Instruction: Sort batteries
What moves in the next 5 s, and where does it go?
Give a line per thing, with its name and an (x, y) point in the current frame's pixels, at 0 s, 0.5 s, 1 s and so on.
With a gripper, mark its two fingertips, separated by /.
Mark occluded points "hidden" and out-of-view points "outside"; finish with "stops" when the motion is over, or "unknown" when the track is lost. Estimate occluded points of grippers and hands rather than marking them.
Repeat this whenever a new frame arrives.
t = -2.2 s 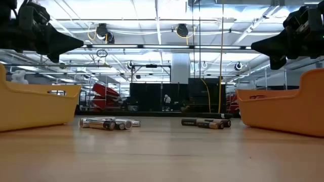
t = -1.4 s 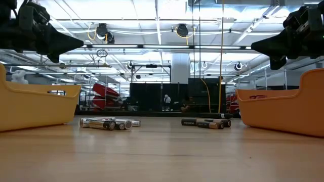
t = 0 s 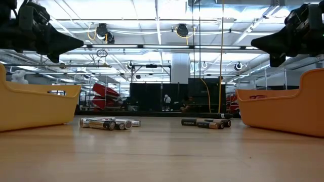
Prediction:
robot's left gripper: (83, 44)/(83, 43) (84, 45)/(84, 44) (84, 42)/(84, 42) (84, 41)/(84, 41) (84, 40)/(84, 40) (84, 41)/(84, 40) (83, 51)/(83, 50) (100, 49)/(100, 47) (118, 57)/(116, 55) (118, 93)/(114, 93) (97, 110)/(91, 112)
robot's right gripper: (251, 42)/(251, 43) (253, 43)/(252, 43) (259, 45)/(258, 45) (254, 55)/(254, 56) (249, 51)/(249, 52) (248, 39)/(248, 39) (242, 48)/(241, 49) (206, 52)/(206, 54) (194, 60)/(195, 62) (195, 59)/(195, 61) (198, 64)/(198, 66)

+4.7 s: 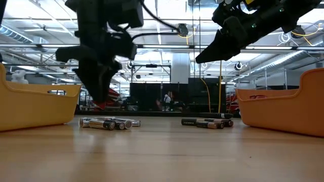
robot's left gripper: (104, 103)/(99, 104) (93, 113)/(86, 116) (97, 115)/(90, 117) (92, 127)/(85, 129) (93, 123)/(91, 123) (94, 111)/(93, 111) (81, 70)/(80, 69) (4, 108)/outside (15, 121)/(4, 124) (20, 119)/(6, 124) (24, 104)/(8, 109)
robot's right gripper: (195, 60)/(196, 61) (198, 64)/(198, 66) (198, 64)/(198, 66) (198, 65)/(198, 66) (199, 66)/(199, 67) (199, 66)/(199, 67) (199, 67)/(200, 69) (199, 66)/(199, 68) stops

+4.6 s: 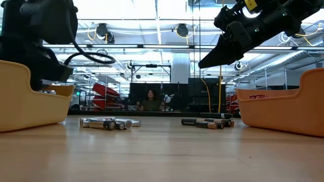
silver Energizer battery: (102, 125) (102, 125) (102, 125) (102, 125) (102, 125) (102, 125) (101, 125) (100, 125) (96, 120) (90, 92) (56, 67)
robot's left gripper: (21, 117)/(6, 122) (21, 104)/(4, 108) (35, 99)/(20, 104) (26, 84)/(12, 88) (110, 59)/(104, 58) (117, 89)/(107, 88) (110, 111)/(94, 116) (108, 120)/(91, 125) (95, 133)/(91, 134) (94, 96)/(90, 96) (45, 83)/(42, 82)
robot's right gripper: (198, 65)/(198, 66) (198, 65)/(199, 67) (198, 65)/(199, 67) (199, 66)/(199, 67) (198, 70)/(199, 71) (209, 76)/(210, 76) (210, 74)/(211, 74) stops

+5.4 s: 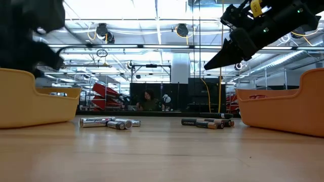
silver Energizer battery: (102, 121) (102, 121) (102, 121) (102, 121) (101, 121) (96, 111) (91, 94) (57, 75) hidden hidden hidden
robot's left gripper: (9, 111)/(7, 111) (26, 96)/(15, 98) (101, 91)/(98, 90) (104, 112)/(104, 114) (107, 115)/(107, 116) (104, 127)/(103, 130) (109, 124)/(108, 125) (51, 77)/(50, 75) (16, 118)/(12, 120) (27, 107)/(20, 111) (97, 78)/(96, 77)
robot's right gripper: (204, 68)/(205, 68) (202, 70)/(204, 70) (203, 70)/(204, 69) (208, 72)/(209, 72) stops

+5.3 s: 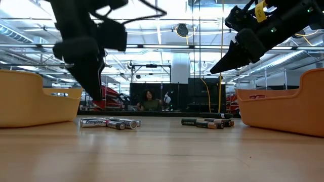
robot's left gripper: (101, 100)/(100, 102) (104, 108)/(103, 110) (104, 119)/(102, 123) (100, 132)/(99, 134) (100, 105)/(100, 106) (44, 101)/(43, 102) (56, 77)/(53, 82) (114, 99)/(109, 98) (104, 103)/(99, 103) (105, 109)/(103, 110) (101, 122)/(98, 125)

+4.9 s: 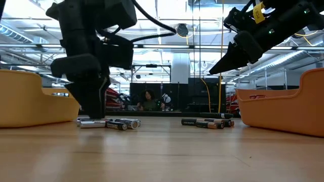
silver Energizer battery: (95, 124) (95, 124) (95, 124) (95, 124) (95, 124) (95, 124) (95, 124) (94, 123) (81, 104) hidden hidden
silver Energizer battery: (90, 122) (88, 121) (96, 81) hidden hidden hidden hidden hidden hidden hidden hidden
small silver Energizer battery: (117, 126) (117, 126) (117, 126) (117, 126) (117, 126) (117, 126) (118, 126) (123, 128) (126, 128) (132, 127) (133, 127)
robot's left gripper: (102, 120)/(99, 123) (95, 132)/(93, 134) (103, 81)/(103, 82) (35, 90)/(34, 93) (87, 75)/(88, 72) (99, 107)/(96, 109) (101, 114)/(100, 118) (94, 132)/(93, 134) (76, 90)/(75, 91) (34, 85)/(26, 91) (100, 83)/(95, 89)
robot's right gripper: (209, 73)/(211, 72) (209, 72)/(210, 72) (209, 72)/(211, 72) (212, 73)/(213, 73) (210, 76)/(212, 76) (214, 75)/(216, 76) stops

